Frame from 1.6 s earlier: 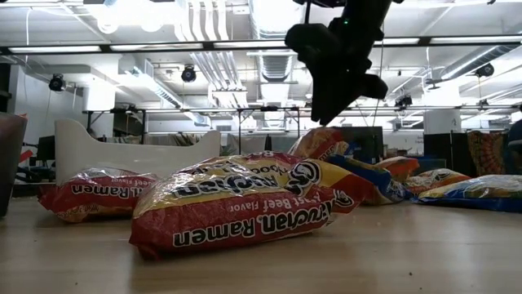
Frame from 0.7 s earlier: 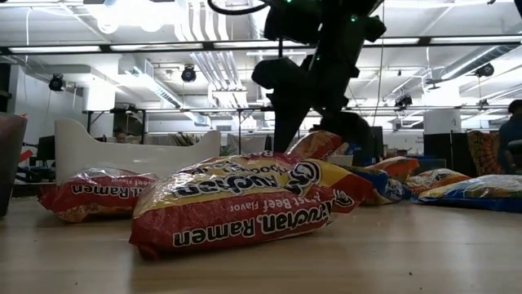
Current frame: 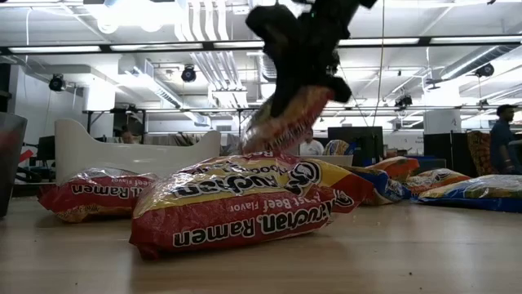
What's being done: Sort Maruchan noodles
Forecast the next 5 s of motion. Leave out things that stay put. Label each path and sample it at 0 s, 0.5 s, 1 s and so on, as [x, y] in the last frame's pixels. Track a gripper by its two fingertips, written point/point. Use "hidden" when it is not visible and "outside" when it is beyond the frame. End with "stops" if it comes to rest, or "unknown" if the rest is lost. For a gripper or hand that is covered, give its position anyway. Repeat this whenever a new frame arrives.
red ramen packet: [285, 123] [255, 92] [228, 87] [215, 115] [211, 124] [207, 127] [203, 133] [198, 138] [195, 145] [194, 150] [194, 150]
robot's right gripper: [274, 111]/[274, 111] [253, 56]/[253, 56] [219, 75]/[219, 75] [212, 114]/[212, 114] [206, 114]/[213, 119] [204, 106]/[211, 113] [219, 85]/[230, 96] [193, 92]/[197, 98] [164, 140]/[164, 140] [160, 136]/[162, 137] [124, 94]/[144, 110]

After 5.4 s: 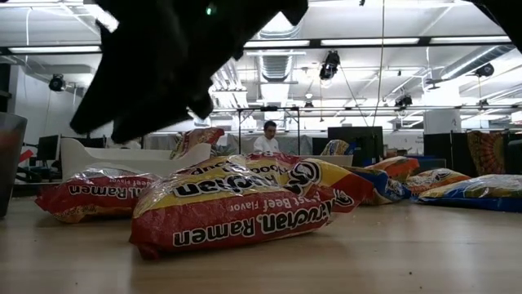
red ramen packet: [102, 194] [99, 194] [92, 196] [122, 197] [148, 148] [174, 98] [188, 63] [155, 85] [142, 115] [142, 135] [136, 142]
robot's right gripper: [85, 129]/[116, 138] [71, 156]/[99, 162] [78, 184]/[101, 189] [122, 216]/[127, 214] [149, 127]/[149, 127] [173, 17]/[173, 18] [184, 12]/[184, 13] [162, 36]/[162, 37] [140, 97]/[140, 97] [144, 108]/[152, 114] [154, 107]/[168, 113]

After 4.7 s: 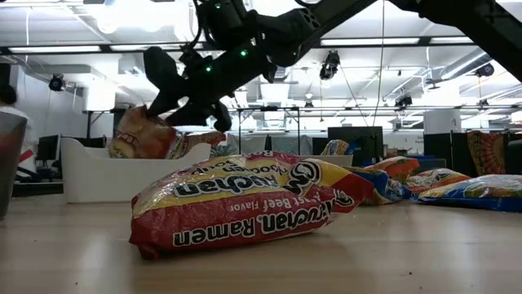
red ramen packet: [142, 140] [132, 144] [124, 147] stops
blue ramen packet: [367, 185] [367, 185] [367, 185] [367, 185] [355, 182] [343, 179] [328, 169] [301, 123] [302, 136] [306, 165] hidden
robot's right gripper: [150, 113]/[163, 120] [167, 107]/[180, 111] [243, 88]/[249, 94] [360, 129]/[372, 134] [347, 177]/[355, 181] [328, 193]/[333, 194] [319, 156]/[320, 156] [313, 99]/[314, 99] [306, 123]/[308, 124] [301, 129]/[311, 132] [305, 127]/[306, 127]

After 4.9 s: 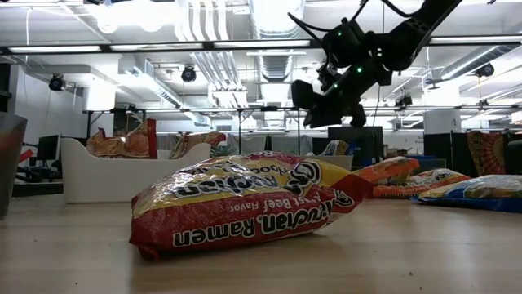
robot's left gripper: outside outside outside outside outside outside outside outside [139, 26]/[139, 26] [141, 42]/[141, 42] [151, 13]/[151, 13]
robot's right gripper: [305, 124]/[308, 125] [302, 133]/[302, 133] [308, 148]/[308, 148] [308, 172]/[309, 172] [299, 151]/[300, 151] [300, 109]/[300, 109] [302, 83]/[302, 83] [312, 64]/[312, 64] [310, 74]/[310, 74] [310, 84]/[310, 84] [343, 116]/[343, 117]

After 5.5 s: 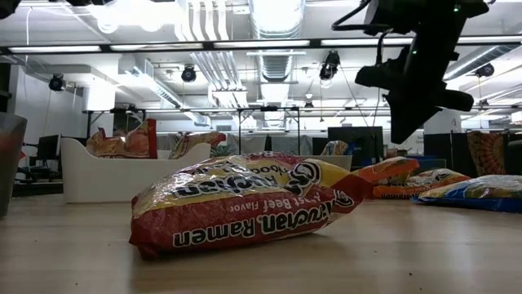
orange ramen packet: [382, 174] [382, 174] [370, 176] [349, 179] [340, 181] [334, 182] [328, 170] [300, 144] [247, 121] [194, 98] [143, 89]
orange ramen packet: [423, 185] [423, 185] [423, 185] [418, 184] [405, 183] [396, 184] stops
robot's right gripper: [395, 143]/[396, 143] [390, 149]/[411, 150] [371, 172]/[404, 180] [345, 158]/[371, 173] [322, 175]/[347, 189] [301, 180]/[323, 192] [309, 176]/[310, 177] [299, 119]/[299, 120] [282, 75]/[283, 75] [194, 68]/[194, 69] [123, 67]/[124, 69]

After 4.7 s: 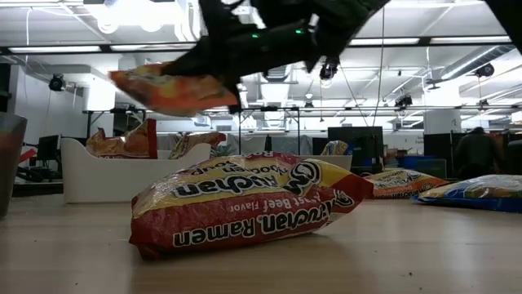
orange ramen packet: [173, 89] [123, 89] [74, 90] [31, 90] [18, 90] [18, 91] [17, 101] [16, 110] [20, 112] [26, 110] [26, 110]
red roast beef ramen packet: [245, 204] [245, 204] [245, 204] [245, 204] [245, 204] [245, 204] [245, 204] [245, 204] [245, 204] [239, 204] [225, 202]
robot's right gripper: [162, 72]/[163, 73] [101, 67]/[102, 68] [44, 44]/[45, 45] outside outside outside [12, 32]/[33, 52] outside [21, 66]/[21, 66] [135, 92]/[135, 92] [229, 127]/[229, 127]

